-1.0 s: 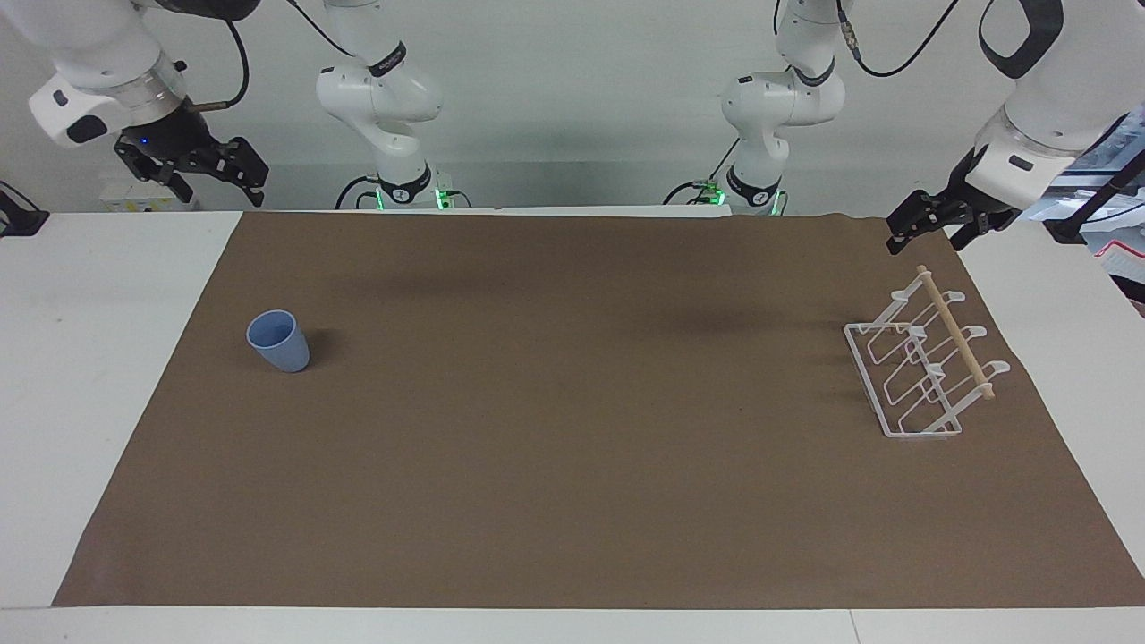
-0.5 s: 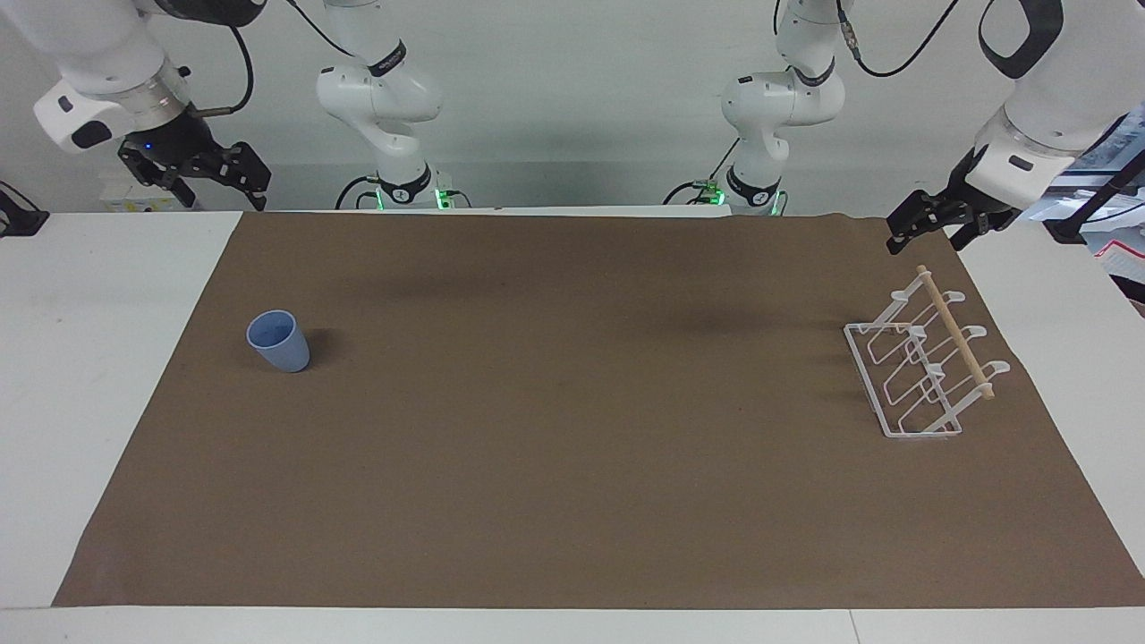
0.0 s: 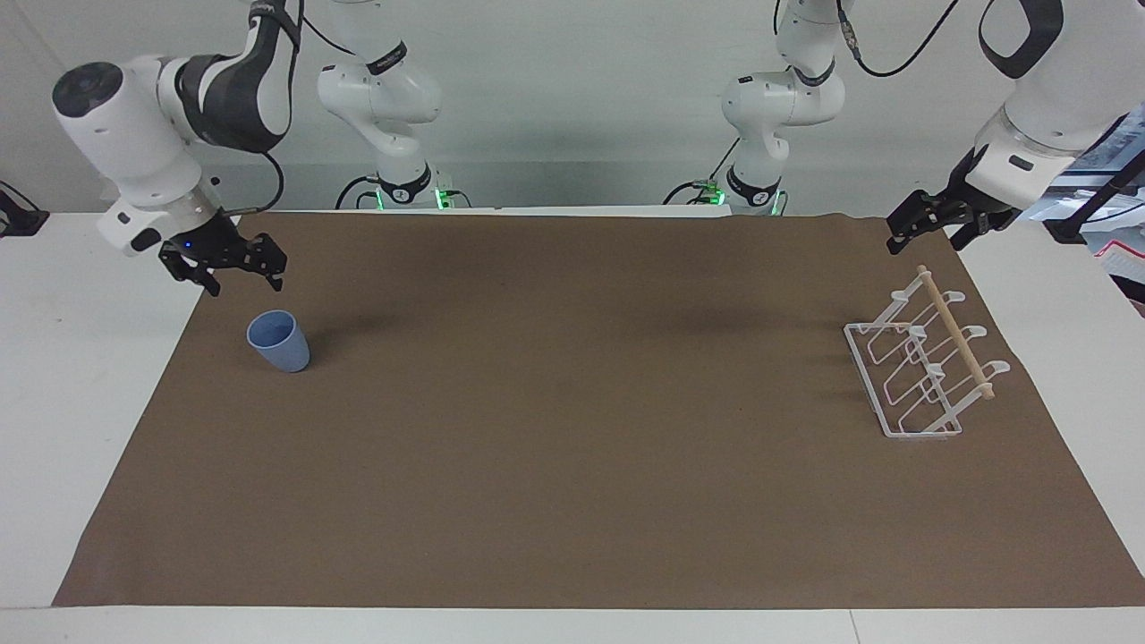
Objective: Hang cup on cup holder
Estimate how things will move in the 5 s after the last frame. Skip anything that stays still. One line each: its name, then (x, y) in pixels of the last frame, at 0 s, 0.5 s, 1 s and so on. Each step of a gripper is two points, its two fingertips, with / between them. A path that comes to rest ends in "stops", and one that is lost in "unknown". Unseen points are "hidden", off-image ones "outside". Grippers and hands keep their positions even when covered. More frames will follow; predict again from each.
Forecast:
blue cup: (279, 342) (279, 342) (279, 342) (303, 328) (462, 296) (610, 268) (684, 247) (696, 243) (705, 250) (766, 271) (872, 306)
robot's left gripper: (895, 248)/(954, 243) (888, 246)/(947, 242) (880, 247)/(937, 240) (874, 244)/(929, 234) (834, 254)/(872, 228) (759, 251)/(762, 207) (729, 245)/(724, 200) (691, 269)/(691, 228) (691, 273)/(690, 237) (762, 288)/(764, 251) (877, 336)/(883, 292)
robot's right gripper: (219, 292)/(277, 288) (221, 336)/(274, 327) (250, 345)/(276, 339) (275, 336)/(278, 335) (447, 309)/(448, 307) (595, 279)/(596, 278) (669, 255)/(670, 254) (675, 252)/(676, 252) (674, 256)/(676, 254) (597, 289)/(622, 267) (409, 338)/(458, 323)

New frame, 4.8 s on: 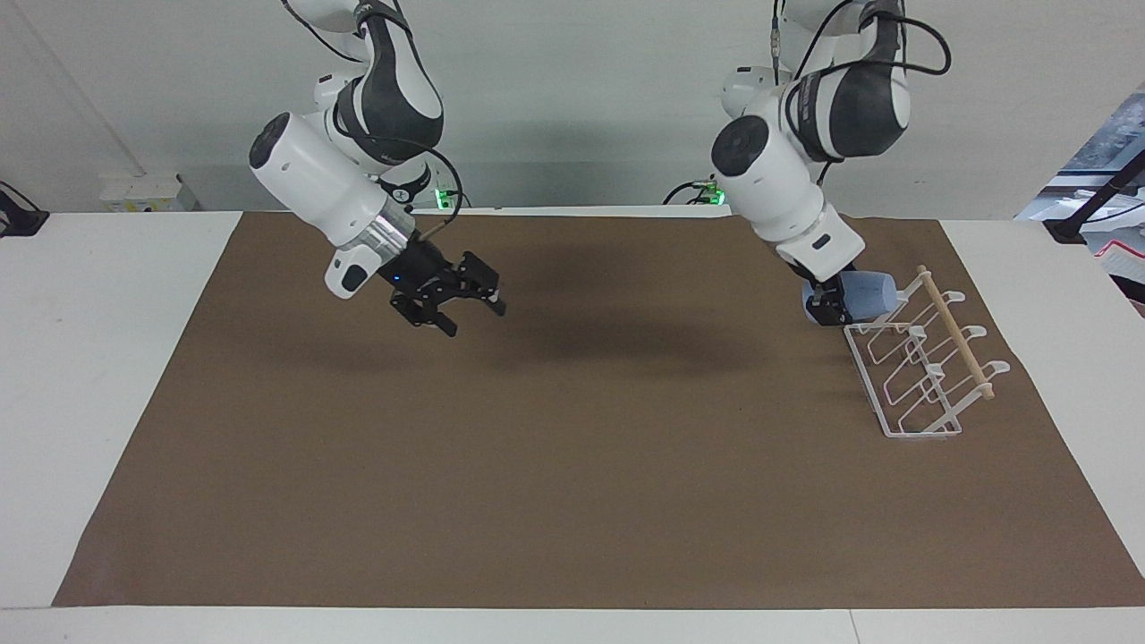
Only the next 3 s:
blue cup: (852, 297) (917, 328) (946, 348) (930, 374) (918, 384) stops
robot's left gripper: (846, 319)/(851, 277) (938, 362)/(934, 314) (964, 367)/(953, 321) (952, 398)/(942, 344) (986, 346)/(976, 285) (977, 342)/(999, 287) (921, 309)/(970, 279)
robot's right gripper: (462, 331)/(506, 311) (304, 315)/(360, 308) (205, 215)/(272, 217) (200, 205)/(267, 206) stops

